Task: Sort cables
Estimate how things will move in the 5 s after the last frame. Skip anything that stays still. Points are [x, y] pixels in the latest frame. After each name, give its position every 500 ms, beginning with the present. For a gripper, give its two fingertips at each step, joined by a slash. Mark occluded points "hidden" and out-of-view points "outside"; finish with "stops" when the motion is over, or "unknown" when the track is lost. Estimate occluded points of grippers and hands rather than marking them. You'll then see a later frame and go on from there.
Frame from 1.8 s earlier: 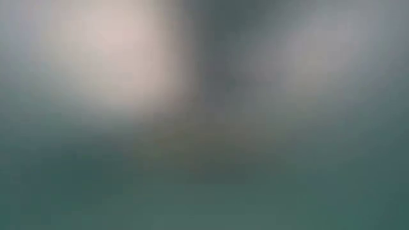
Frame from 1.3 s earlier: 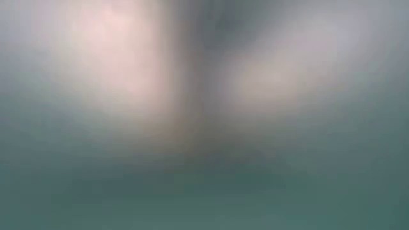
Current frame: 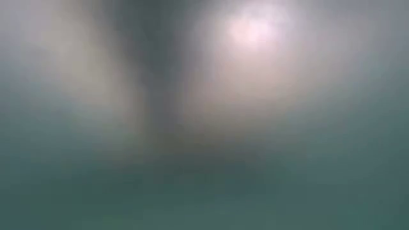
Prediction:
translucent teal plastic bin: [204, 115] [203, 119] [201, 124] [200, 125] [199, 126] [198, 126] [200, 126] [203, 126] stops
left gripper: outside outside [174, 160]/[190, 160] [177, 159]/[193, 159] [182, 157]/[198, 157] [187, 156]/[203, 156] [190, 154]/[206, 154] [190, 152]/[206, 152] [169, 32]/[208, 38] [95, 19]/[119, 40] [56, 71]/[78, 71]
right gripper: outside outside [254, 17]/[256, 0] [254, 17]/[256, 0] [254, 16]/[256, 0] [254, 16]/[256, 0] [254, 16]/[256, 0] [254, 16]/[256, 0] [255, 16]/[256, 0] [256, 17]/[257, 0] [263, 27]/[263, 3]

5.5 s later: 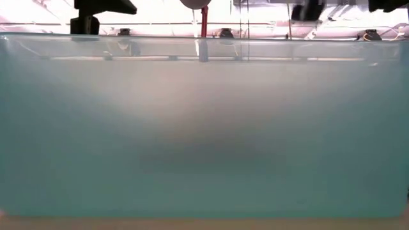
coiled light blue cable: hidden hidden hidden hidden hidden hidden hidden hidden [396, 164] [349, 108] [289, 38]
left gripper: [77, 38]/[93, 38] [61, 44]/[84, 44] [53, 40]/[80, 40] [43, 34]/[75, 33] [36, 33]/[70, 31] [32, 33]/[66, 30] [31, 33]/[66, 29] [31, 33]/[66, 29] [30, 34]/[64, 29] [31, 34]/[65, 29] [34, 34]/[67, 29]
right gripper: [294, 20]/[312, 20] outside outside [348, 37]/[327, 8] [346, 94]/[362, 88] [355, 144]/[389, 144] [359, 157]/[391, 157] [363, 161]/[390, 161] [372, 165]/[389, 165] [337, 111]/[350, 109] [291, 42]/[302, 38]

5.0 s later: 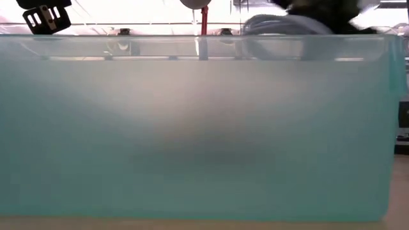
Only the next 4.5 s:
left gripper: [34, 34]/[67, 29] [58, 45]/[83, 45] [72, 64]/[96, 64] [87, 82]/[109, 82] [91, 86]/[113, 86] [91, 86]/[113, 86] [91, 86]/[113, 86] [110, 86]/[133, 86] [153, 99]/[176, 99] [173, 123]/[196, 123]
right gripper: [291, 42]/[302, 38] [227, 102]/[240, 102] [221, 115]/[234, 115] [215, 128]/[228, 128] [214, 131]/[227, 131] [212, 134]/[235, 134] [208, 134]/[237, 134] [203, 111]/[232, 111] [222, 65]/[256, 65] [236, 61]/[270, 67]

